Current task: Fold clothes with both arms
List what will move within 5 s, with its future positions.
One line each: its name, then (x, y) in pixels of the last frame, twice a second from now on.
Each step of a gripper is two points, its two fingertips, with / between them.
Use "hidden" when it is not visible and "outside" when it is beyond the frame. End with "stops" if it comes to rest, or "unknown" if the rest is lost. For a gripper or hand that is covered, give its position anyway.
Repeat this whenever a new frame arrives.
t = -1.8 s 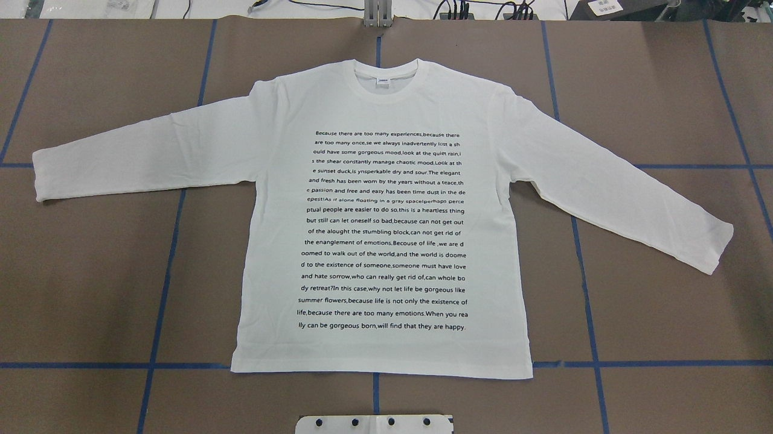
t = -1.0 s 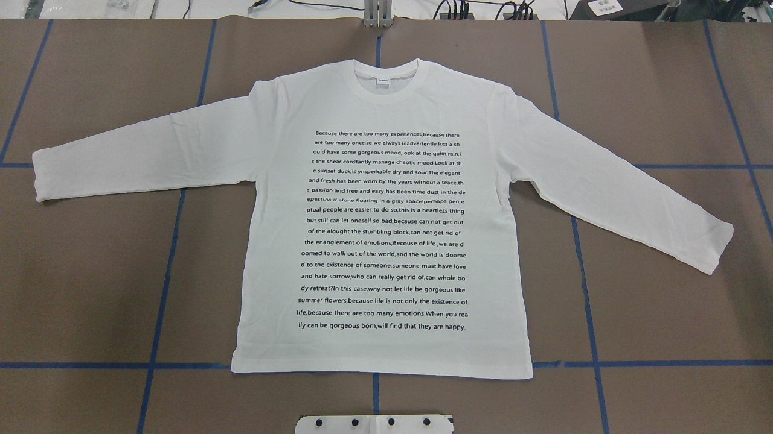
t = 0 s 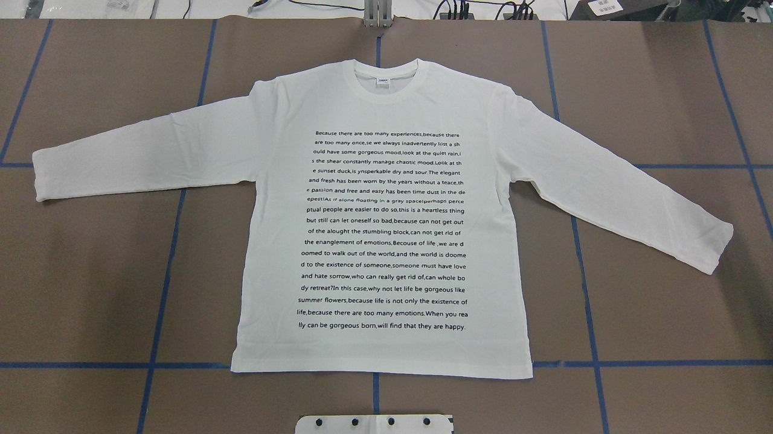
white long-sleeve printed shirt: (380, 211) (380, 211) (380, 211) (380, 211) (380, 211) (380, 211) (377, 211) (373, 210) (368, 210) (362, 211) (357, 213)
robot's right gripper: (772, 171)/outside (718, 195)/(759, 196) (700, 220)/(741, 220) (704, 228)/(745, 229) (705, 228)/(726, 228) (702, 226)/(711, 226) (705, 219)/(706, 219) (701, 192)/(701, 192) (602, 115)/(603, 116) (477, 33)/(478, 33) (342, 79)/(343, 79)

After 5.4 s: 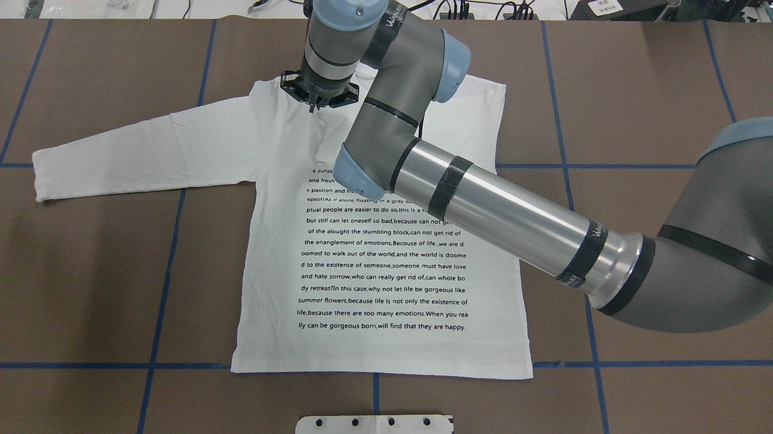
robot's left gripper: outside outside outside outside (3, 159)/(47, 160) (6, 159)/(49, 163) (6, 162)/(48, 167) (9, 161)/(50, 166) (11, 162)/(52, 168) (12, 164)/(52, 170) (20, 165)/(51, 169)
robot's right gripper: (314, 109)/(315, 109) (274, 98)/(294, 100) (244, 84)/(292, 92) (345, 70)/(396, 76) (538, 87)/(588, 82) (609, 97)/(659, 89) (617, 107)/(667, 99) stops

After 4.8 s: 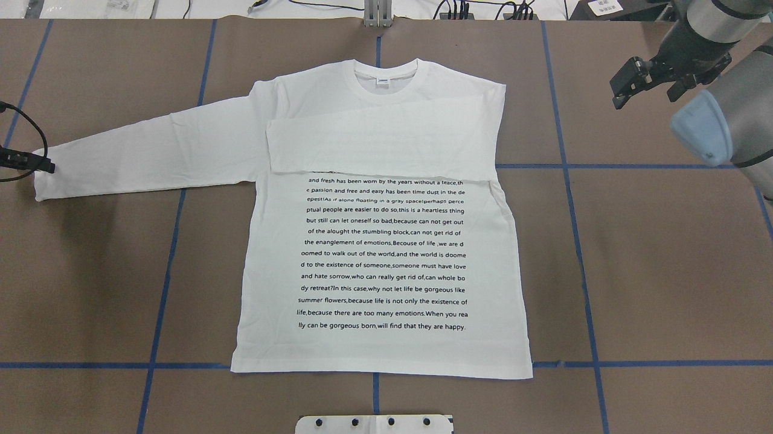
white long-sleeve printed shirt: (355, 216) (354, 216) (353, 216) (353, 216) (358, 217) (369, 218) (374, 219) (378, 221) stops
robot's left gripper: (17, 164)/(52, 169) (25, 164)/(51, 168) (44, 162)/(50, 163) (69, 157)/(70, 157) (146, 135)/(147, 135) (266, 108)/(267, 107) (385, 86)/(386, 86) (432, 115)/(433, 114) (454, 130)/(455, 129) (486, 173)/(488, 172) (473, 191)/(513, 173)
robot's right gripper: (617, 106)/(668, 98) (618, 105)/(668, 98) (620, 107)/(670, 100) (623, 111)/(674, 104) (639, 128)/(689, 122) (654, 145)/(703, 138) (657, 147)/(705, 141) (657, 148)/(705, 141) (656, 147)/(704, 141) stops

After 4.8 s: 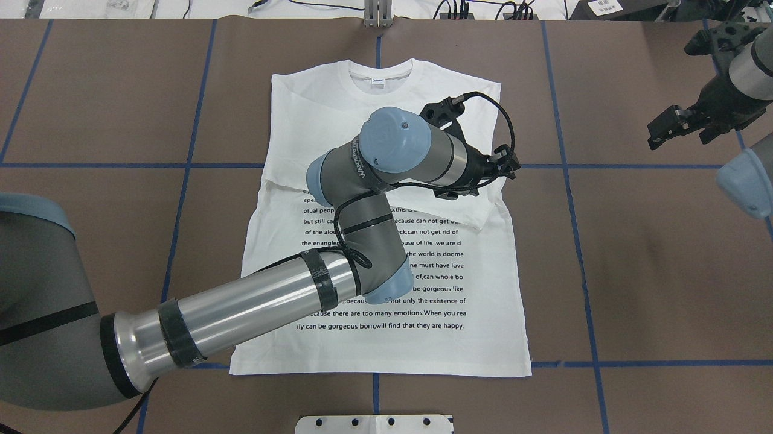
robot's left gripper: (479, 189)/(509, 175) (466, 191)/(509, 173) (378, 214)/(422, 203) (257, 243)/(302, 242) (206, 259)/(252, 260) (208, 261)/(253, 262) stops
robot's right gripper: (652, 146)/(700, 140) (629, 152)/(676, 149) (567, 200)/(616, 204) (511, 280)/(562, 285) (496, 339)/(547, 343) (500, 350)/(550, 354) (502, 353)/(548, 357) (504, 355)/(544, 358) (510, 360)/(538, 362) (520, 363)/(528, 364) (519, 363)/(520, 364)

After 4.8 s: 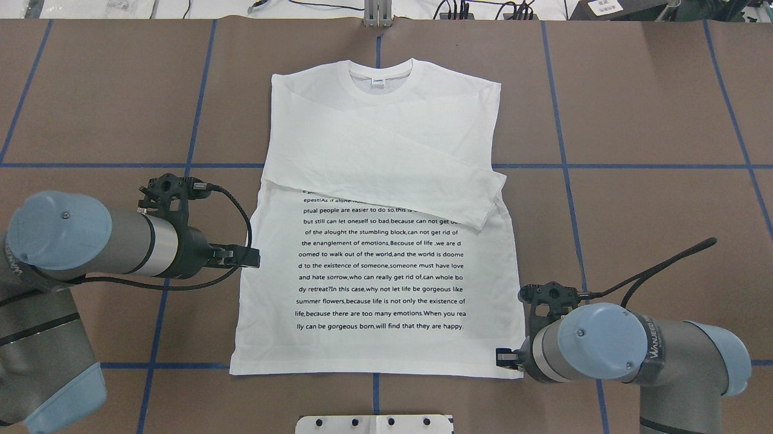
robot's left gripper: (213, 260)/(257, 261) (208, 264)/(253, 263) (196, 313)/(242, 307) (210, 365)/(257, 358) (209, 359)/(254, 352) (210, 352)/(253, 346) (216, 354)/(257, 348) (217, 355)/(257, 349) (233, 352)/(263, 348) (241, 352)/(269, 347) (233, 348)/(263, 344)
robot's right gripper: (520, 365)/(521, 365) (516, 356)/(517, 356) (508, 350)/(509, 350) (507, 347)/(508, 347) (508, 343)/(509, 343) (509, 339)/(510, 339) (510, 337)/(511, 337) stops

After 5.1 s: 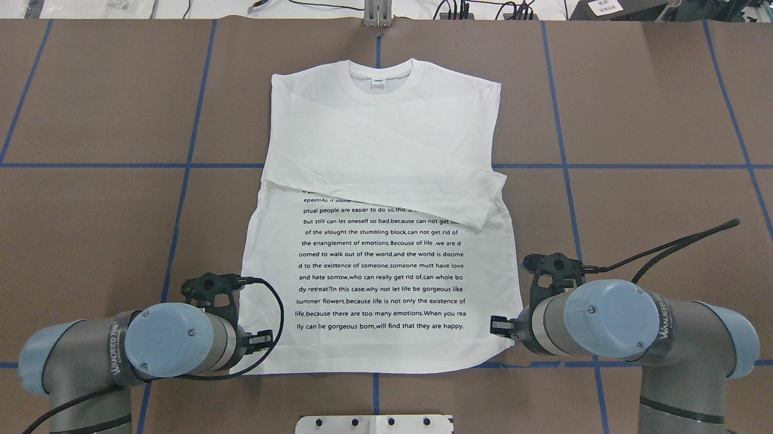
robot's left gripper: (230, 349)/(261, 344) (222, 353)/(253, 349) (224, 354)/(255, 349) (226, 354)/(253, 351) (237, 355)/(246, 354) (246, 356)/(250, 355) (253, 357)/(255, 357) (251, 352)/(252, 352) (259, 332)/(260, 332) (263, 332)/(264, 332) (258, 378)/(259, 378)
robot's right gripper: (512, 333)/(513, 333) (512, 333)/(513, 333) (512, 333)/(513, 333) (513, 331)/(514, 331) (514, 329)/(514, 330) (513, 328)/(514, 328) (509, 324)/(510, 324) (546, 310)/(546, 310) (557, 296)/(558, 296) (557, 305)/(558, 305) (575, 354)/(576, 354)

